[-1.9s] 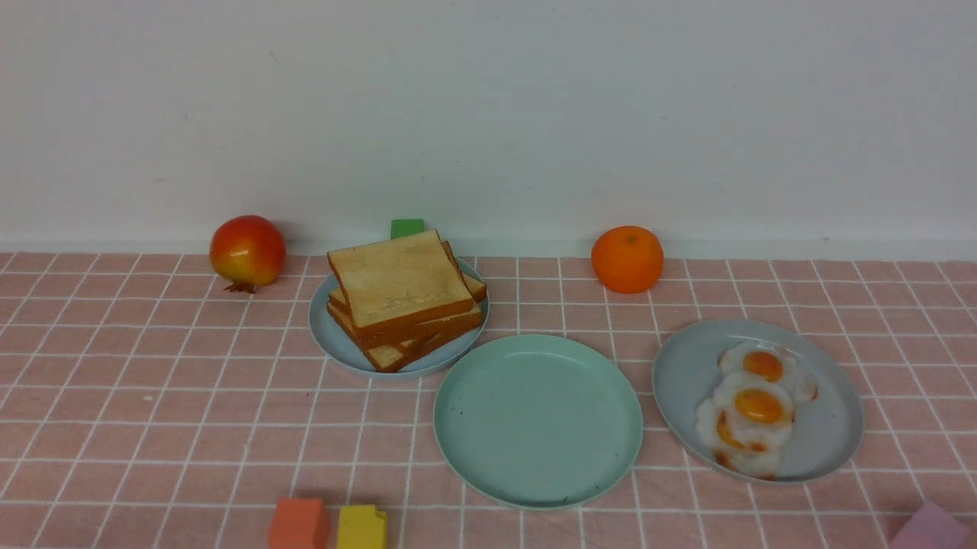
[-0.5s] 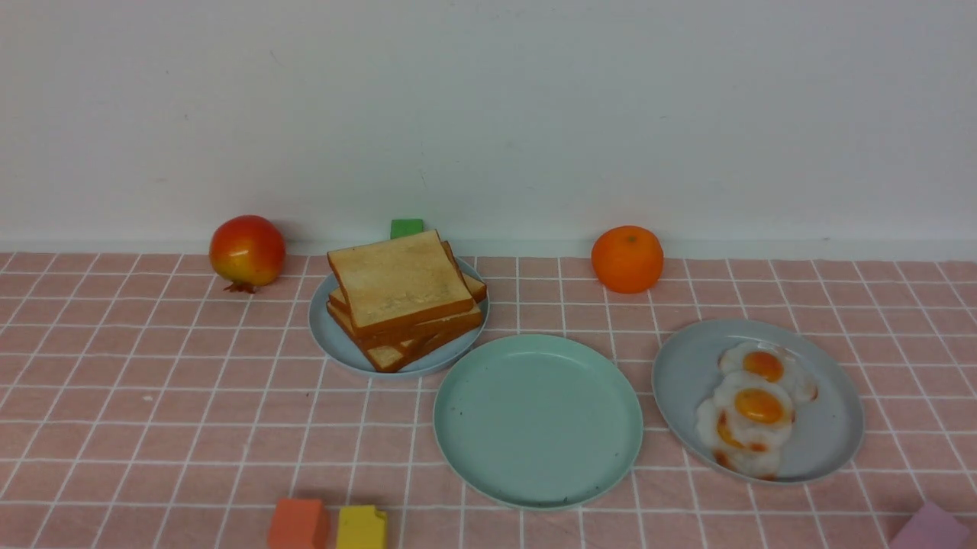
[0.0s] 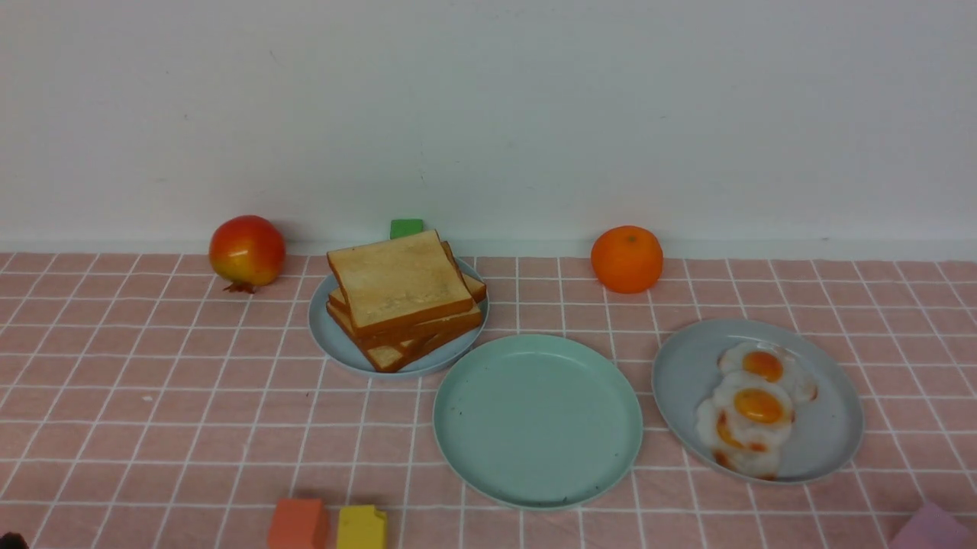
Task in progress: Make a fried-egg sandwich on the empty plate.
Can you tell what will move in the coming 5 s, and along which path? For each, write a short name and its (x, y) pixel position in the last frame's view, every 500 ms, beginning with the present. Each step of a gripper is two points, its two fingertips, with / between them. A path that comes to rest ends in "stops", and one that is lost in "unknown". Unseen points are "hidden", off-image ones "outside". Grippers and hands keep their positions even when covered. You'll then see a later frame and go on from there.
toast slice: (400, 285) (400, 285) (400, 285) (400, 285) (400, 285) (400, 285) (402, 285) (405, 284) (406, 275) (467, 274) (516, 357)
robot's left gripper: outside outside outside (190, 344)/(221, 329) (277, 231)/(299, 215) (310, 266)/(340, 242) (324, 266)/(350, 241) (342, 249)/(353, 238) (348, 242)/(350, 240) (435, 203)/(436, 201) (507, 307)/(509, 306)
robot's right gripper: outside outside outside (903, 361)/(937, 363) (662, 447)/(699, 425) (638, 407)/(675, 387) (628, 421)/(664, 404) (627, 420)/(663, 403) (627, 421)/(664, 404) (700, 428)/(742, 413) (775, 413)/(821, 406)

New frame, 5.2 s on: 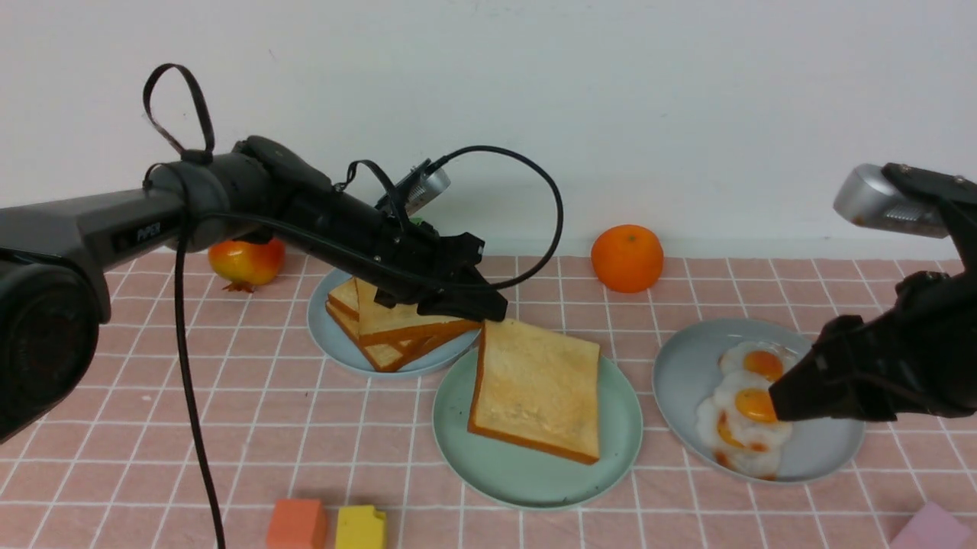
toast slice: (536, 390) (535, 404) (533, 417) stops
fried egg: (754, 407) (754, 407) (754, 407) (754, 407) (754, 407) (754, 407) (753, 407) (750, 406) (747, 403) (749, 371) (603, 375)
robot's left gripper: (504, 316)/(506, 315) (481, 346)/(510, 333) (423, 312)/(470, 304) (350, 214)/(400, 235) (416, 349)/(438, 366) (470, 364)/(491, 382) (472, 376)/(494, 397) (472, 379)/(495, 399) (471, 380)/(494, 401) (469, 382)/(492, 403) (382, 321)/(407, 330)
robot's right gripper: (773, 405)/(820, 401) (768, 369)/(817, 369) (820, 375)/(874, 397) (786, 379)/(827, 407) (755, 395)/(791, 424) (761, 398)/(796, 428) (770, 395)/(801, 427) (767, 402)/(786, 426) (773, 414)/(779, 421) (781, 379)/(787, 386) (626, 370)/(633, 374)

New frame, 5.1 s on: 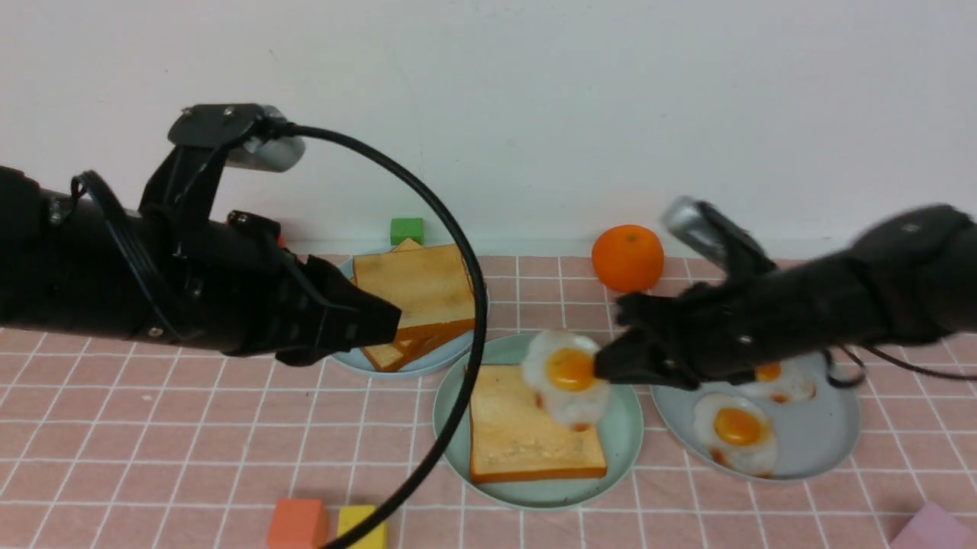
fried egg: (566, 378) (547, 391) (527, 403) (524, 406) (524, 406) (524, 406) (524, 406) (524, 406) hidden hidden hidden
toast slice: (415, 293) (415, 293) (415, 293) (415, 293) (415, 293) (414, 294) (440, 295) (474, 296) (504, 330) (533, 386) (536, 398)
robot's left gripper: (369, 315)/(394, 324) (362, 321)/(387, 330) (326, 286)/(352, 277) (327, 330)/(357, 303) (349, 336)/(380, 308) (360, 348)/(389, 320) (376, 339)/(385, 330) (386, 277)/(395, 269) (486, 386)/(498, 379) (480, 426)/(491, 419) (477, 435)/(489, 428)
robot's right gripper: (595, 368)/(602, 371) (546, 389)/(554, 391) (560, 325)/(610, 325) (624, 345)/(678, 330) (637, 346)/(684, 334) (637, 346)/(683, 334) (636, 347)/(682, 335) (666, 324)/(715, 311) (715, 293)/(767, 280) stops

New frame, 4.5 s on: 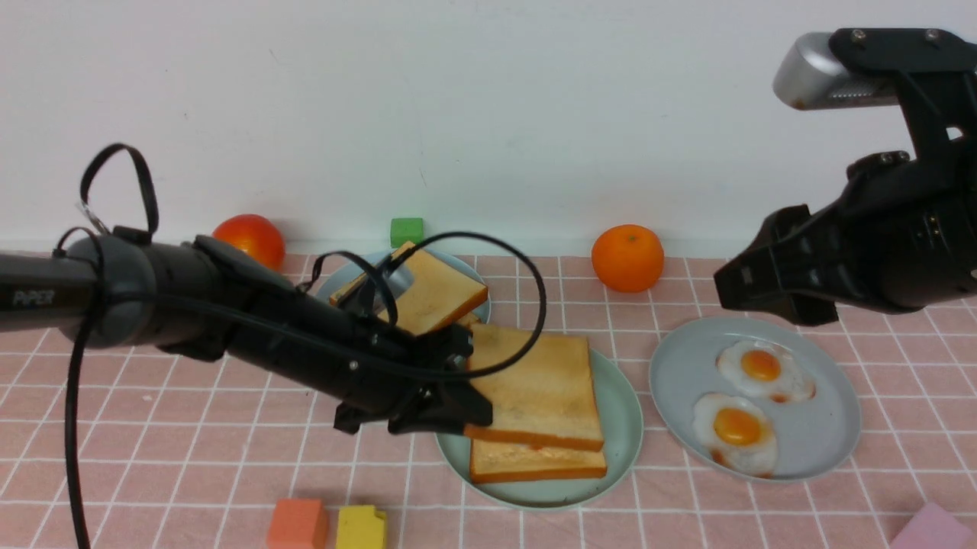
toast slice: (533, 386) (536, 398) (538, 411) stops
robot's left gripper: (480, 426)/(491, 419) (477, 435)/(489, 428) (475, 454)/(503, 436) (408, 445)/(445, 434) (366, 333)/(377, 333) (124, 529)/(125, 530) outside outside outside stops
robot's right gripper: (722, 291)/(774, 277) (722, 292)/(774, 278) (720, 292)/(773, 279) (733, 298)/(787, 285) (899, 354)/(899, 354) outside outside stops

